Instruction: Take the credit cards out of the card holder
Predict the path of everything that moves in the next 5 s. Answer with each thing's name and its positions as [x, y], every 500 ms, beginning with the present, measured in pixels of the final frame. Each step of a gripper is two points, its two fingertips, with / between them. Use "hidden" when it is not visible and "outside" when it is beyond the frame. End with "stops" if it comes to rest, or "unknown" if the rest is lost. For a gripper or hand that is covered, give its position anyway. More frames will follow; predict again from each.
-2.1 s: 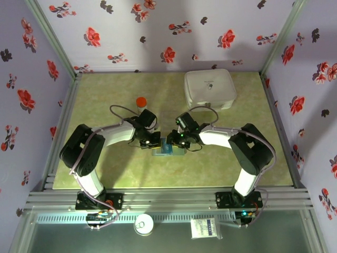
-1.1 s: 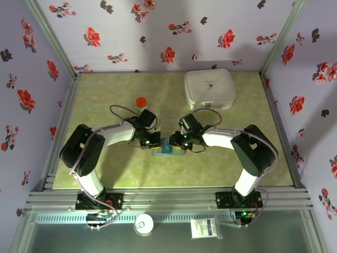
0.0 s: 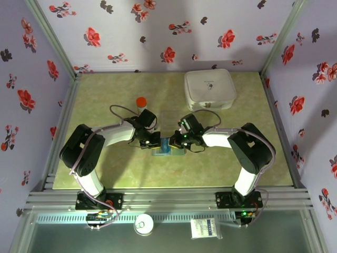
blue credit card: [166, 145] [172, 145] [173, 137] [172, 127] [172, 120] [172, 122] [172, 125] stops
robot's left gripper: [159, 146]/[159, 146] [159, 146]/[159, 146] [155, 140]/[155, 140] [148, 139]/[148, 139] [145, 141]/[145, 141] [144, 141]/[144, 141] [144, 142]/[144, 142] [144, 143]/[144, 143] [149, 142]/[149, 142] [154, 145]/[154, 145] [153, 146]/[153, 146]
robot's right gripper: [169, 144]/[170, 144] [176, 143]/[176, 143] [179, 135]/[179, 135] [178, 124]/[178, 123] [172, 116]/[172, 116] [173, 121]/[173, 121] [172, 124]/[172, 124] [173, 121]/[173, 120] [174, 116]/[175, 114] [172, 129]/[174, 128] [168, 135]/[171, 135]

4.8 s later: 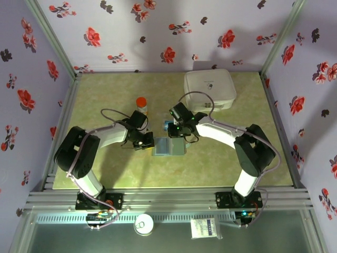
robot's left gripper: [153, 146]/[153, 146] [153, 146]/[153, 146] [152, 147]/[152, 147] [152, 148]/[152, 148] [152, 148]/[152, 148] [151, 148]/[151, 148] [153, 144]/[156, 143] [156, 146]/[160, 144] [159, 146]/[162, 144] stops
robot's right gripper: [170, 133]/[173, 133] [163, 138]/[168, 139] [160, 143]/[164, 144] [161, 144]/[165, 145] [164, 145]/[167, 146] [166, 146]/[168, 146] stops

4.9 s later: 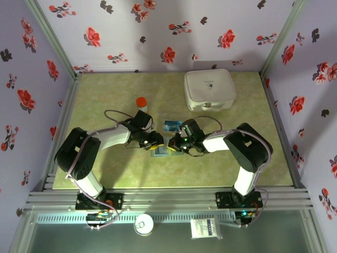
robot's left gripper: [158, 146]/[163, 144] [160, 146]/[164, 144] [159, 147]/[164, 144] [160, 146]/[164, 145] [165, 143]/[169, 142] [172, 146]/[179, 143] [171, 142]/[177, 139] [153, 144]/[156, 142] [154, 146]/[156, 145] stops
robot's right gripper: [168, 146]/[168, 146] [168, 146]/[169, 146] [168, 146]/[169, 146] [169, 145]/[169, 146] [174, 142]/[176, 143] [190, 139]/[193, 141] [187, 142]/[190, 143] [167, 141]/[170, 142] [164, 143]/[168, 145] stops

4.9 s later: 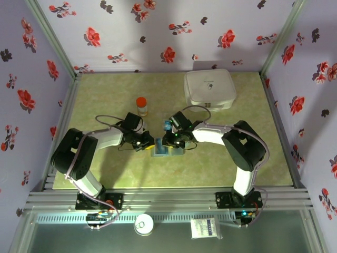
blue credit card: [162, 147] [163, 147] [164, 147] [165, 146] [164, 146] [171, 145] [177, 138] [177, 128] [174, 124] [174, 125] [173, 127]
robot's left gripper: [153, 145]/[154, 145] [153, 144]/[154, 144] [159, 143]/[159, 143] [158, 146]/[158, 146] [158, 146]/[158, 146] [158, 146]/[158, 146] [153, 137]/[153, 137] [146, 138]/[147, 138] [145, 141]/[145, 141] stops
robot's right gripper: [164, 144]/[167, 145] [165, 143]/[168, 144] [168, 144]/[171, 145] [167, 144]/[170, 145] [167, 144]/[168, 145] [174, 143]/[174, 143] [179, 135]/[180, 135] [180, 124]/[180, 124] [173, 119]/[174, 119] [174, 120]/[174, 120] [176, 121]/[176, 120]

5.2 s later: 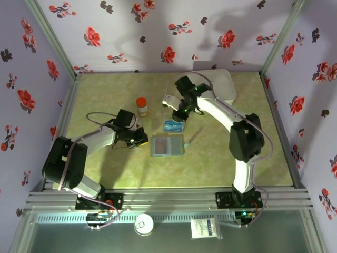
robot's left gripper: [148, 141]/[148, 141] [155, 143]/[155, 143] [153, 144]/[153, 144] [152, 146]/[152, 146] [152, 147]/[152, 147] [152, 146]/[152, 146] [151, 146]/[151, 146] [150, 145]/[150, 145] [152, 140]/[154, 140] [157, 143]/[160, 141] [159, 144]/[161, 143]
robot's right gripper: [174, 119]/[175, 117] [171, 124]/[173, 123] [162, 132]/[164, 132] [161, 139]/[165, 140] [159, 143]/[162, 144] [161, 145]/[165, 145] [163, 144]/[166, 145] [165, 145]/[168, 145] stops

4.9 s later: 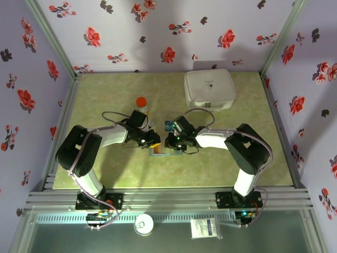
robot's left gripper: [159, 144]/[161, 143] [165, 140]/[167, 139] [171, 141]/[176, 139] [153, 139]/[157, 138] [152, 145]/[154, 144] [152, 146]/[152, 146] [152, 146]/[152, 146] [151, 146]/[151, 146] [157, 144]/[157, 144] stops
robot's right gripper: [166, 145]/[168, 146] [176, 136]/[178, 137] [182, 137]/[184, 138] [168, 140]/[171, 141] [162, 142]/[165, 143] [162, 144]/[164, 145] [161, 144]/[163, 145] [164, 143]/[166, 144] [165, 141]/[168, 142] [166, 144]/[169, 146] [164, 143]/[165, 144]

